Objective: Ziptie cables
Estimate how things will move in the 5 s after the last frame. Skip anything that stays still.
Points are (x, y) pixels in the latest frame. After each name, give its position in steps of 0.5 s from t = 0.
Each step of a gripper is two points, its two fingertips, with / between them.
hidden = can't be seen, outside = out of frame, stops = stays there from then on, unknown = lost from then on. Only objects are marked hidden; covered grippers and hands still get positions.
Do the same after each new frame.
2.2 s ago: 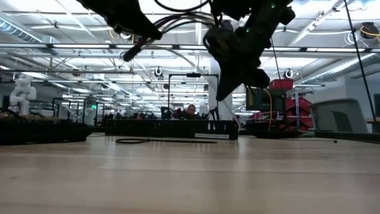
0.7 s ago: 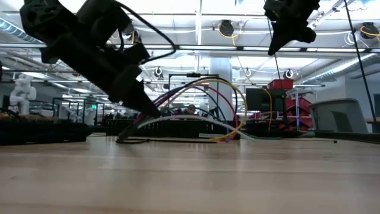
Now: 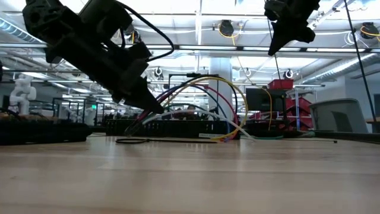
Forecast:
robot's left gripper: (163, 111)/(163, 111) (164, 112)/(164, 112) (163, 120)/(167, 120) (164, 121)/(168, 120) (168, 116)/(172, 115) (166, 121)/(169, 120) (161, 117)/(163, 117) (161, 109)/(163, 106) (156, 90)/(158, 86) (133, 69)/(134, 63) (119, 59)/(120, 52)
robot's right gripper: (269, 55)/(269, 55) (269, 55)/(269, 55) (269, 55)/(269, 55) (269, 55)/(269, 55) (269, 55)/(269, 55) (269, 55)/(269, 55) (270, 56)/(270, 56) (270, 56)/(270, 56) (270, 56)/(270, 56) (295, 70)/(295, 70) (272, 103)/(272, 103)

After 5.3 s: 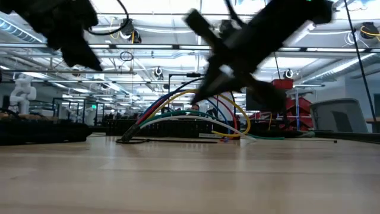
bundle of multicoloured cables: (190, 115) (191, 122) (191, 126) stops
robot's left gripper: (100, 70)/(98, 64) (82, 87)/(79, 83) (81, 83)/(75, 78) (81, 79)/(74, 74) (82, 78)/(75, 74) stops
robot's right gripper: (191, 104)/(191, 104) (154, 119)/(154, 119) (167, 116)/(167, 116) (140, 111)/(140, 111) (145, 131)/(145, 131) (126, 127)/(133, 130) (140, 128)/(157, 134) (138, 131)/(152, 136) (140, 132)/(153, 137) (138, 146)/(148, 150) (138, 157)/(140, 158)

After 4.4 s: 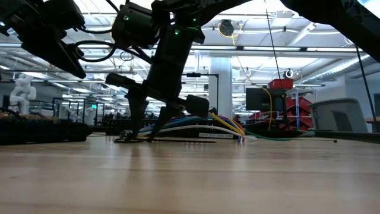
bundle of multicoloured cables: (191, 127) (192, 126) (192, 125) (191, 126) (193, 125) (202, 125) (218, 123) (214, 121) (213, 120) (220, 119) (233, 117)
looped black zip tie: (154, 141) (152, 141) (146, 141) (141, 141) (145, 142) (160, 143) (196, 145) (178, 142) (178, 143) (180, 144) (181, 144)
robot's left gripper: (83, 76)/(75, 71) (83, 76)/(75, 71) (83, 76)/(75, 72) (82, 76)/(75, 72) (83, 76)/(75, 71) (82, 76)/(74, 71) (77, 77)/(69, 72) stops
robot's right gripper: (138, 144)/(150, 148) (142, 157)/(143, 157) (138, 158)/(138, 158) (137, 159)/(137, 159) (145, 155)/(145, 155) (164, 155)/(164, 155) (199, 146)/(199, 146) (179, 138)/(179, 138) (194, 129)/(194, 129) (197, 130)/(200, 130) (206, 105)/(226, 105)

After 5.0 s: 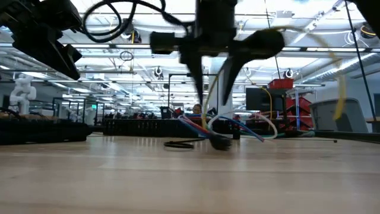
bundle of multicoloured cables: (233, 117) (235, 121) (245, 117) (256, 114) (249, 130) stops
robot's left gripper: (76, 78)/(68, 73) (76, 78)/(67, 73) (75, 78)/(66, 72) (75, 78)/(66, 73) (75, 78)/(66, 73) (75, 78)/(66, 72) (95, 60)/(89, 48) (152, 106)/(160, 97) (148, 139)/(159, 132) (157, 124)/(170, 118) (173, 140)/(187, 137)
robot's right gripper: (206, 105)/(226, 105) (226, 55)/(240, 57) (228, 22)/(239, 24) outside/(223, 0) (251, 18)/(265, 26) (308, 63)/(330, 63) (273, 76)/(289, 77) (304, 12)/(314, 19) (326, 16)/(334, 22) (347, 47)/(353, 50) (348, 50)/(355, 53)

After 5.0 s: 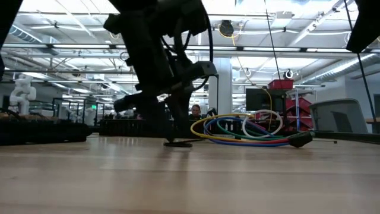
looped black zip tie: (180, 144) (179, 143) (179, 143) (171, 142) (160, 87) (121, 44) (153, 38) (157, 64) (150, 55) (143, 36) (136, 17)
robot's left gripper: (173, 140)/(187, 137) (176, 131)/(188, 129) (171, 145)/(183, 146) (173, 146)/(173, 146) (162, 110)/(162, 110) (130, 47)/(130, 47) (157, 44)/(157, 44) (164, 65)/(164, 65) (163, 71)/(163, 71) (159, 50)/(159, 50) (143, 14)/(143, 14)
robot's right gripper: (348, 50)/(355, 53) (348, 50)/(355, 53) (348, 50)/(355, 53) (347, 45)/(355, 50) (343, 38)/(351, 45) outside (378, 111)/outside (317, 119)/(337, 140) (294, 129)/(311, 143) (265, 113)/(269, 117) (251, 121)/(250, 121)

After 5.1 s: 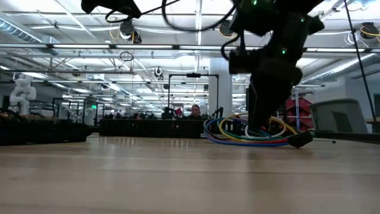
bundle of multicoloured cables: (255, 131) (252, 125) (249, 119) (246, 109) (243, 83) (240, 65) (240, 76) (240, 87) (234, 105) (228, 106) (225, 106)
looped black zip tie: (134, 13) (129, 15) (123, 17) (124, 26) (150, 63) (171, 85) (170, 50) (170, 15) (174, 26) (186, 41) (191, 31)
straight black zip tie: (299, 140) (298, 140) (297, 140) (294, 140) (282, 141) (271, 142) (268, 142) (265, 142) (257, 142) (254, 142) (254, 142)
robot's left gripper: (141, 15)/(141, 15) (133, 21)/(133, 21) (132, 21)/(132, 21) (127, 19)/(127, 19) (165, 43)/(165, 43) (182, 91)/(182, 91) (188, 45)/(188, 45) (176, 3)/(176, 3) (170, 30)/(170, 30) (187, 33)/(187, 33) (201, 17)/(201, 17)
robot's right gripper: (251, 129)/(250, 128) (259, 150)/(264, 146) (239, 150)/(242, 149) (251, 87)/(251, 87) (261, 33)/(261, 34) outside outside (248, 9)/(248, 9) (222, 73)/(222, 73) (211, 74)/(211, 74) (201, 74)/(201, 74)

